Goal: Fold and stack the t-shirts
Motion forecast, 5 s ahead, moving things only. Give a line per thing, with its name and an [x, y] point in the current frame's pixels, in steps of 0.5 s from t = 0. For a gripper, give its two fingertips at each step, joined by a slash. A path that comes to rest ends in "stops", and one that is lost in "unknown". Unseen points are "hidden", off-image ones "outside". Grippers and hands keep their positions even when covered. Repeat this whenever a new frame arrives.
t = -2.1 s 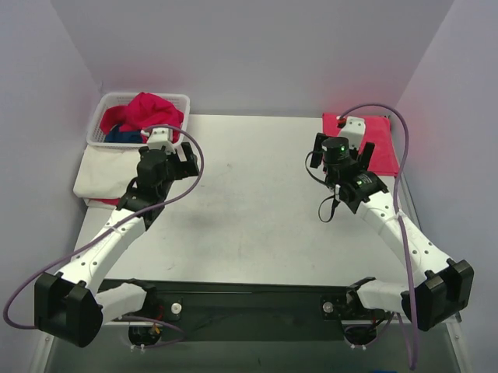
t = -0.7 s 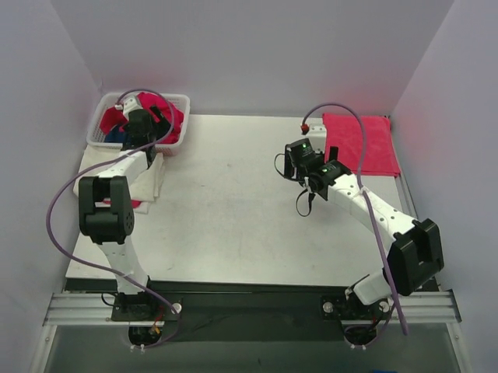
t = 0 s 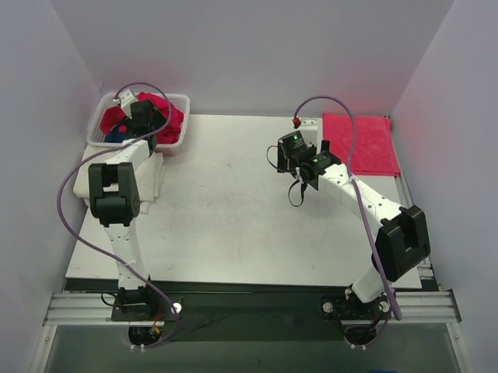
red t-shirt: [145, 115] [145, 115] [148, 114] [167, 109] [190, 120] [219, 197] [224, 217] [221, 212] [219, 205] [219, 202] [219, 200]
left gripper: [132, 113]/[153, 104] [143, 113]/[149, 110] [146, 107]/[149, 106] [154, 75]/[156, 74] [171, 64]/[174, 67] [204, 142]/[206, 145] [205, 166]/[206, 169] [198, 160]/[200, 164] [198, 154]/[199, 157] [195, 153]/[197, 156] [192, 155]/[194, 159]
right gripper: [281, 141]/[326, 141] [283, 140]/[328, 141] [287, 140]/[332, 143] [295, 143]/[341, 149] [305, 146]/[351, 155] [311, 156]/[357, 166] [283, 177]/[326, 177] [244, 198]/[275, 194] [223, 202]/[235, 216] [221, 203]/[226, 217] [231, 207]/[234, 211]

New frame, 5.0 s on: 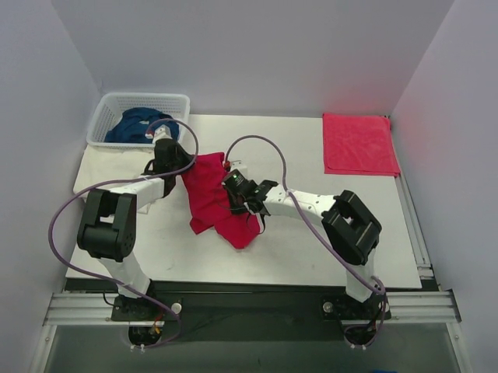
red t-shirt: [219, 200] [232, 195] [249, 195] [260, 195] [263, 196] [259, 194] [242, 194] [216, 204] [210, 215] [238, 222] [253, 218]
left gripper: [192, 155]/[194, 159] [176, 139]/[199, 154] [193, 171]/[210, 192] [207, 198]/[216, 218] [210, 206]/[215, 215] [194, 188]/[196, 191] [140, 149]/[143, 153] [64, 147]/[68, 149] [48, 127]/[53, 128] [138, 126]/[141, 128] [182, 150]/[184, 154]
right gripper: [231, 207]/[234, 211] [265, 158]/[268, 159] [294, 143]/[297, 144] [311, 141]/[314, 142] [316, 144]/[319, 145] [331, 145]/[334, 145] [361, 150]/[364, 148] [386, 163]/[390, 160] [386, 168]/[390, 165] [350, 170]/[353, 168] [338, 173]/[340, 171]

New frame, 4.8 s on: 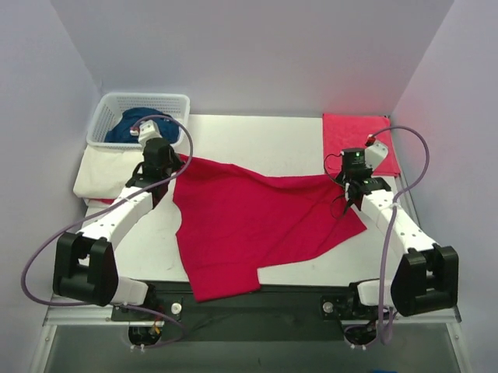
red t-shirt: [253, 220] [253, 217] [253, 216] [253, 216] [253, 216] [253, 216] [253, 216] [253, 216] [253, 216] [253, 215] [247, 201]
left gripper: [181, 158]/[182, 161] [184, 142]/[186, 145] [185, 139]/[187, 143] [185, 140]/[187, 144] [185, 141]/[187, 145] [184, 144]/[186, 148] [184, 145]/[185, 149] [183, 146]/[185, 150] [182, 146]/[184, 150] [180, 146]/[182, 149] [153, 112]/[155, 116]
right gripper: [338, 180]/[340, 177] [338, 165]/[341, 163] [337, 176]/[342, 179] [335, 190]/[343, 197] [333, 196]/[345, 205] [334, 197]/[343, 204] [335, 196]/[339, 199] [335, 195]/[339, 197] [335, 195]/[338, 197] [335, 190]/[338, 193] [352, 166]/[354, 164]

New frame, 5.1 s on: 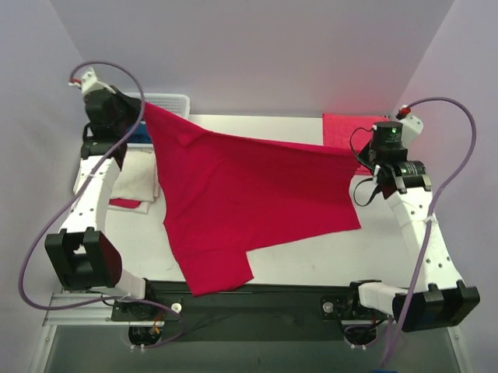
red t-shirt: [244, 196] [221, 160] [214, 178] [218, 186] [225, 133] [227, 163] [231, 201] [254, 199] [266, 181] stops
left gripper: [143, 100]/[145, 104] [99, 64]/[103, 67] [73, 65]/[78, 68] [104, 54]/[107, 57] [95, 47]/[99, 50] [95, 71]/[100, 74] [135, 78]/[137, 82] [200, 107]/[200, 111] [207, 101]/[206, 105] [199, 108]/[198, 111] [196, 111]/[195, 115]
right gripper: [358, 157]/[360, 154] [377, 164]/[379, 160] [386, 159]/[387, 155] [360, 134]/[362, 130] [383, 137]/[384, 133] [389, 155]/[392, 151] [362, 151]/[364, 148] [338, 147]/[340, 144] [344, 125]/[347, 123] [355, 135]/[357, 132] [358, 140]/[360, 136]

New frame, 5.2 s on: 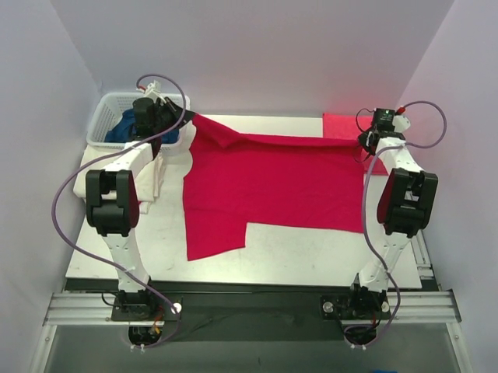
left gripper: [195, 112]/[194, 116] [194, 126]/[192, 129] [191, 132]/[190, 135] [193, 139]/[191, 142] [195, 138]/[193, 141] [197, 134]/[196, 137] [202, 131]/[200, 134] stops
right gripper: [359, 141]/[360, 138] [360, 151]/[362, 148] [360, 157]/[363, 156] [338, 162]/[345, 166] [284, 158]/[298, 162] [244, 160]/[264, 162] [220, 165]/[243, 166] [219, 165]/[243, 166] [220, 162]/[243, 163] [221, 164]/[242, 164] [224, 165]/[238, 165]

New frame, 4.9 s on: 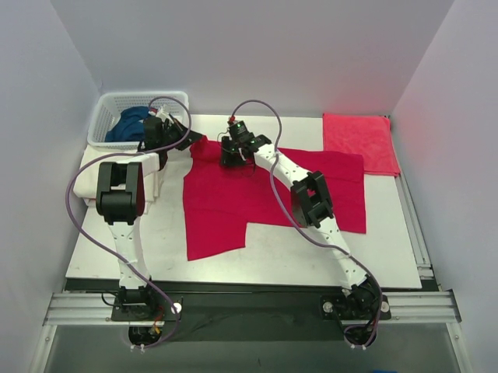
left gripper: [203, 134]/[202, 138] [203, 134]/[202, 138] [200, 135]/[199, 138] [199, 148]/[198, 151] [203, 180]/[202, 183] [197, 186]/[194, 190] [195, 191]/[185, 201] [197, 217]/[178, 230] [193, 243]/[173, 255] [196, 255]/[174, 266] [198, 253]/[182, 263]
right gripper: [223, 165]/[240, 166] [228, 164]/[234, 165] [232, 160]/[236, 160] [236, 170]/[240, 171] [238, 177]/[242, 178] [241, 185]/[246, 186] [255, 192]/[275, 195] [308, 197]/[329, 207] [319, 205]/[342, 216] [323, 207]/[344, 218] [324, 209]/[345, 221]

